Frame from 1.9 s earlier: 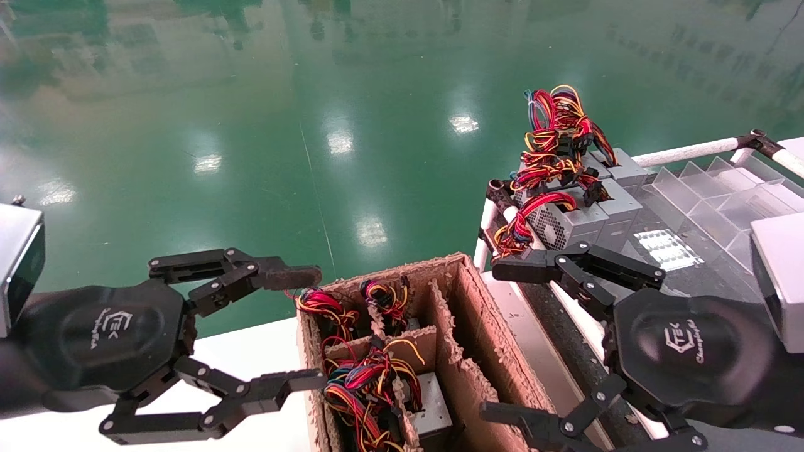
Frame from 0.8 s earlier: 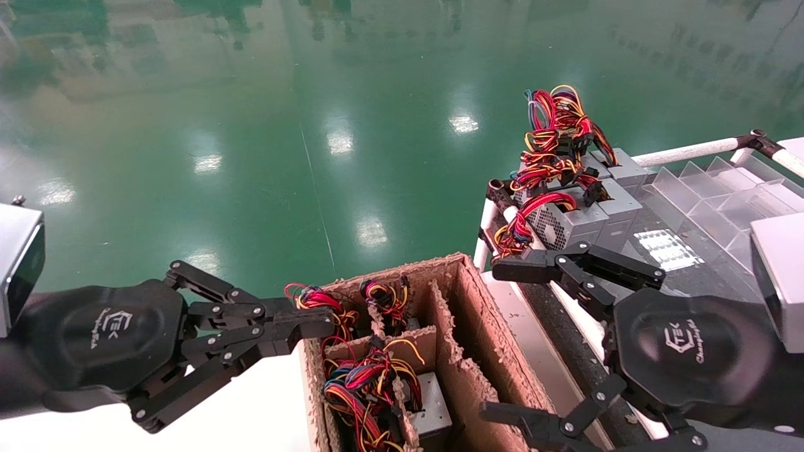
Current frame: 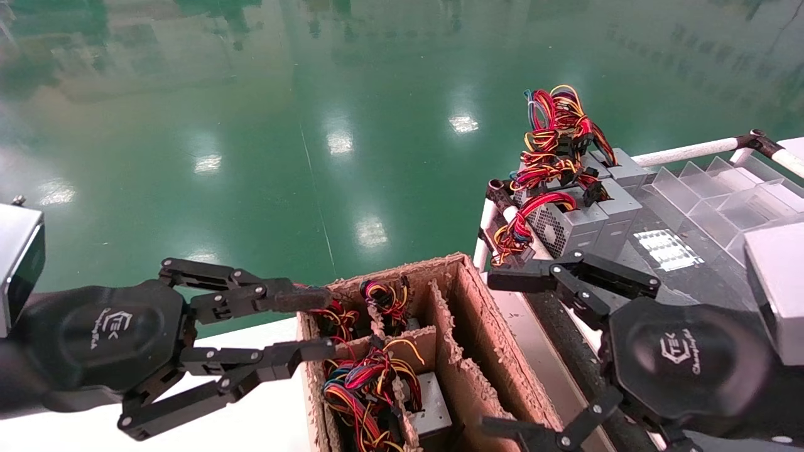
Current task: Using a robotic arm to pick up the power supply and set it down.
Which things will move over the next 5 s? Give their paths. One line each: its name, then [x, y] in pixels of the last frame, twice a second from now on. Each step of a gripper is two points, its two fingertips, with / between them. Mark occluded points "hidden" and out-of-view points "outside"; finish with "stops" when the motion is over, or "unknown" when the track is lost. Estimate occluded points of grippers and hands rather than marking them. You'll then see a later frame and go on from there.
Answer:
grey power supply with coloured cables: [421, 408] [421, 408] [421, 408] [421, 408] [421, 408] [421, 408] [419, 407] [421, 385] [440, 328] [496, 285] [592, 282]
robot's left gripper: [332, 340]/[332, 308] [324, 370]/[323, 283] [311, 394]/[312, 267] [306, 400]/[308, 264] stops
robot's right gripper: [483, 392]/[494, 289] [469, 382]/[484, 302] [420, 368]/[438, 308] [383, 396]/[394, 333] [369, 402]/[376, 342] [358, 399]/[362, 354] [356, 382]/[358, 364] [370, 331]/[372, 322] [420, 207]/[423, 198] [533, 97]/[538, 87] [725, 72]/[732, 64]

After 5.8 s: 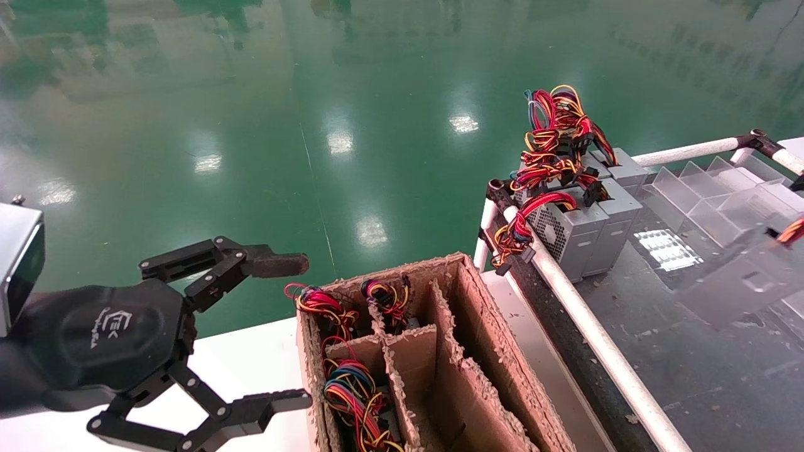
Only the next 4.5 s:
grey power supply with coloured cables: [746, 276] [702, 260] [676, 243] [660, 223] [650, 206] [640, 209] [636, 214] stops
robot's right gripper: [792, 134]/[799, 128] [743, 141]/[749, 136] [701, 120]/[706, 115] [671, 109]/[676, 104] [640, 102]/[645, 98] [617, 112]/[622, 108] [618, 116]/[625, 109] [619, 85]/[638, 69] [619, 61]/[652, 33] [599, 107]/[634, 64]

